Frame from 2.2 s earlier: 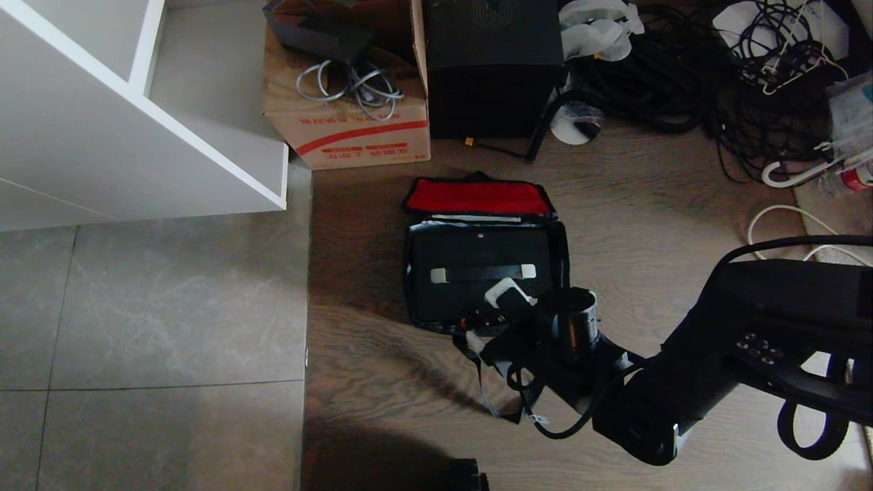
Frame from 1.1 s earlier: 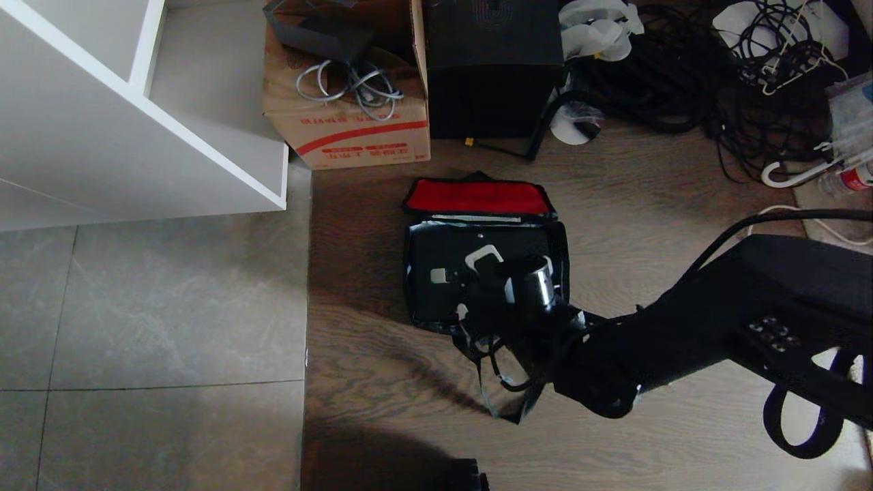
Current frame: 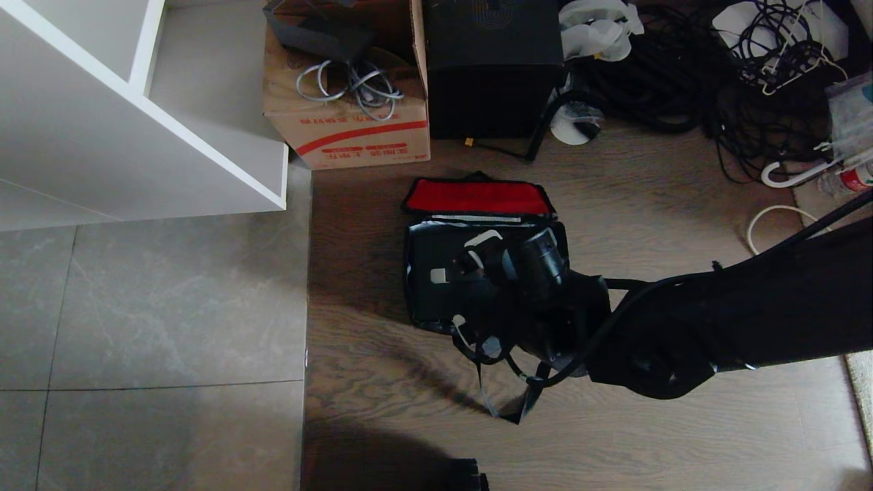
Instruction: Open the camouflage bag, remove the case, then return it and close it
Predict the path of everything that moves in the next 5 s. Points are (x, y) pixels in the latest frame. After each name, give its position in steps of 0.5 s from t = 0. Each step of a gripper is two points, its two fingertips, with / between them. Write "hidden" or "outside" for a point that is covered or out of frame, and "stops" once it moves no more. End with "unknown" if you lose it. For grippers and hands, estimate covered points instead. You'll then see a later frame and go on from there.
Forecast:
robot's right gripper: (452, 306)/(510, 275) (457, 301)/(510, 263) (470, 307)/(507, 261) (477, 319)/(511, 278) (484, 313)/(512, 272) (460, 296)/(501, 253) (468, 348)/(525, 323) (459, 343)/(511, 320) (462, 348)/(515, 325) (463, 343)/(515, 313) (467, 297)/(517, 258)

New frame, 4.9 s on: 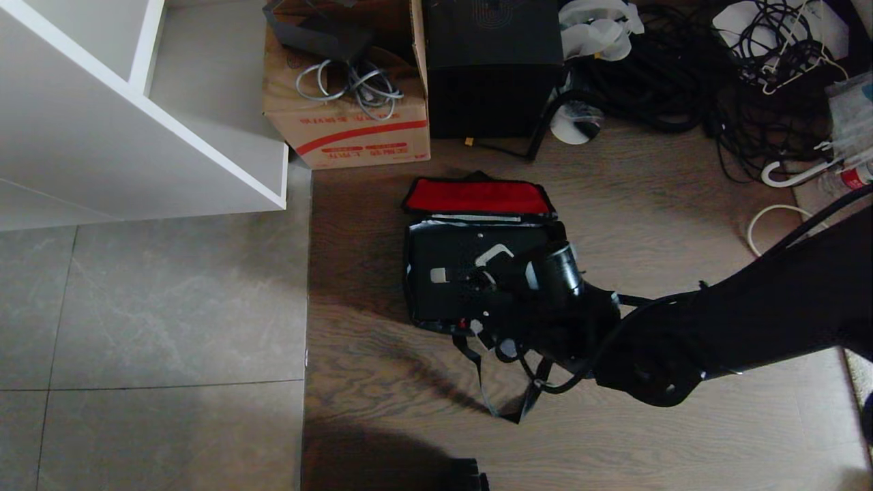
robot's right gripper: (469, 313)/(520, 276) (472, 281)/(514, 233) (474, 286)/(512, 239) (491, 295)/(517, 247) (486, 297)/(512, 254) (477, 299)/(495, 255) (492, 293)/(505, 249) (488, 289)/(502, 248) (489, 282)/(505, 243) (491, 271)/(510, 233) (496, 252)/(519, 217)

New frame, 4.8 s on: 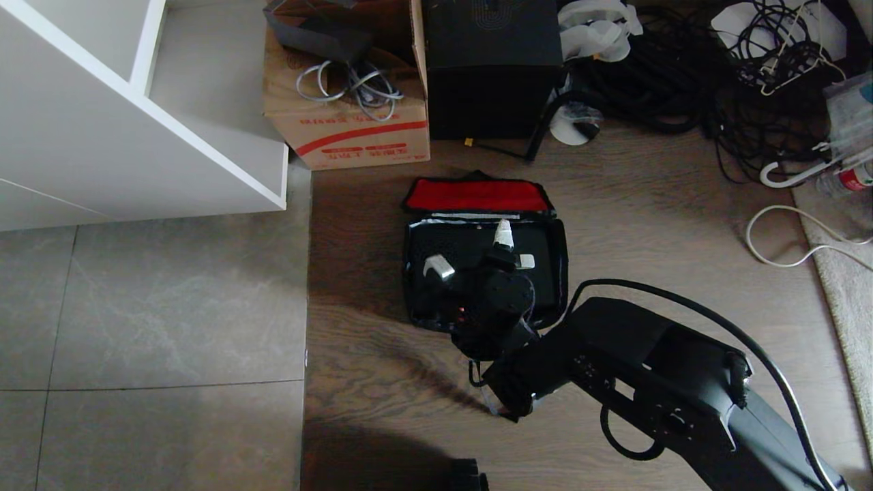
camouflage bag with red-lined lid: (484, 258) (484, 255) (484, 254) (484, 255) (487, 255) (490, 255) (489, 255) (491, 246) (491, 240) (491, 234) (491, 229)
black case with handle: (482, 271) (482, 269) (482, 267) (482, 269) (485, 273) (487, 273) (486, 274) (490, 261) (491, 250) (492, 240) (496, 228)
robot's right gripper: (494, 256)/(516, 220) (499, 250)/(523, 216) (502, 250)/(527, 217) (507, 252)/(523, 230) (513, 247)/(515, 245) (507, 253)/(509, 250) (498, 242)/(500, 240) (503, 224)/(506, 221) (504, 209)/(507, 206) (511, 192)/(514, 188) (516, 173)/(520, 169)

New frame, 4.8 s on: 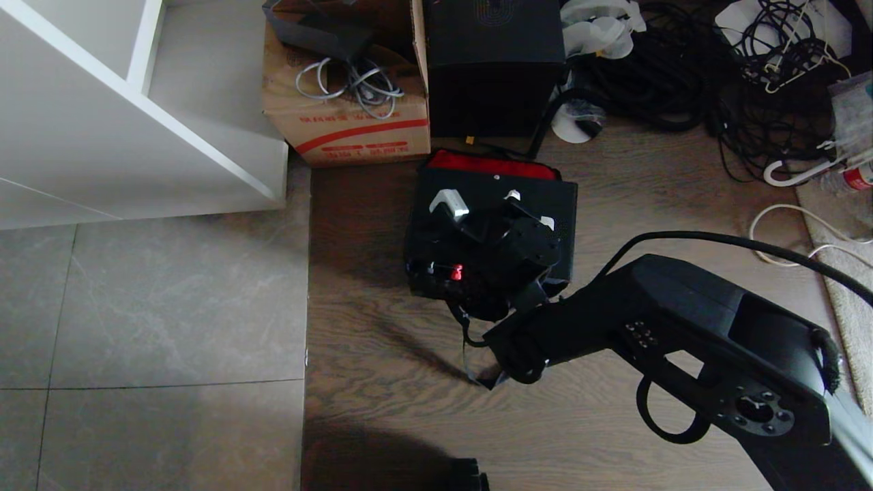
black case with handle: (492, 233) (502, 221) (514, 209) (541, 197) (597, 187) (649, 182) (682, 177) (709, 183) (693, 217) (669, 230) (659, 235)
robot's right gripper: (513, 182)/(517, 178) (523, 160)/(528, 156) (540, 137)/(545, 133) (575, 128)/(581, 123) (646, 117)/(652, 112) (707, 110)/(714, 106) (747, 100)/(754, 95) (790, 105)/(798, 100) (763, 156)/(769, 153) (707, 198)/(712, 196) (687, 223)/(691, 221)

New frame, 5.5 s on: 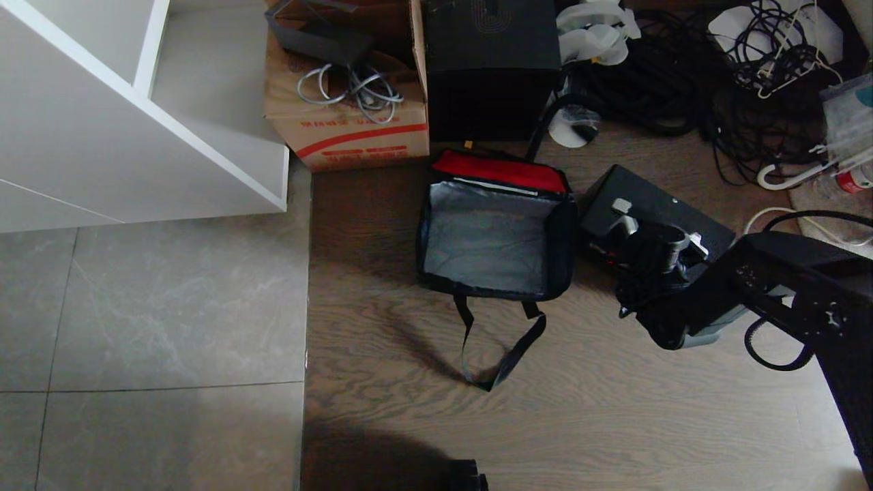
camouflage bag with red-lined lid: (498, 225) (498, 225) (498, 225) (498, 225) (498, 225) (498, 225) (498, 225) (498, 225) (499, 220) (504, 203) (508, 195)
black case with handle: (656, 236) (659, 233) (659, 233) (659, 233) (659, 233) (659, 233) (659, 233) (659, 233) (662, 229) (678, 213) (688, 205)
robot's right gripper: (660, 258)/(682, 244) (657, 276)/(678, 260) (692, 271)/(693, 270) (770, 290)/(772, 289) outside outside stops

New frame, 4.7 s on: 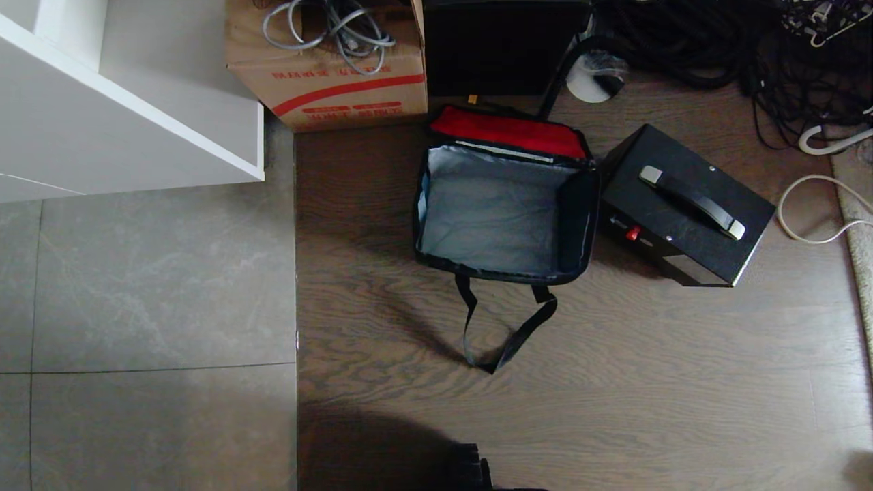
camouflage bag with red-lined lid: (506, 196) (510, 194) (476, 195) (476, 192) (475, 182) (474, 166) (475, 177) (476, 196) (476, 195) (476, 200) (475, 209)
black case with handle: (685, 206) (689, 205) (659, 206) (659, 205) (658, 195) (655, 179) (657, 190) (659, 211) (659, 210) (654, 213) (647, 221)

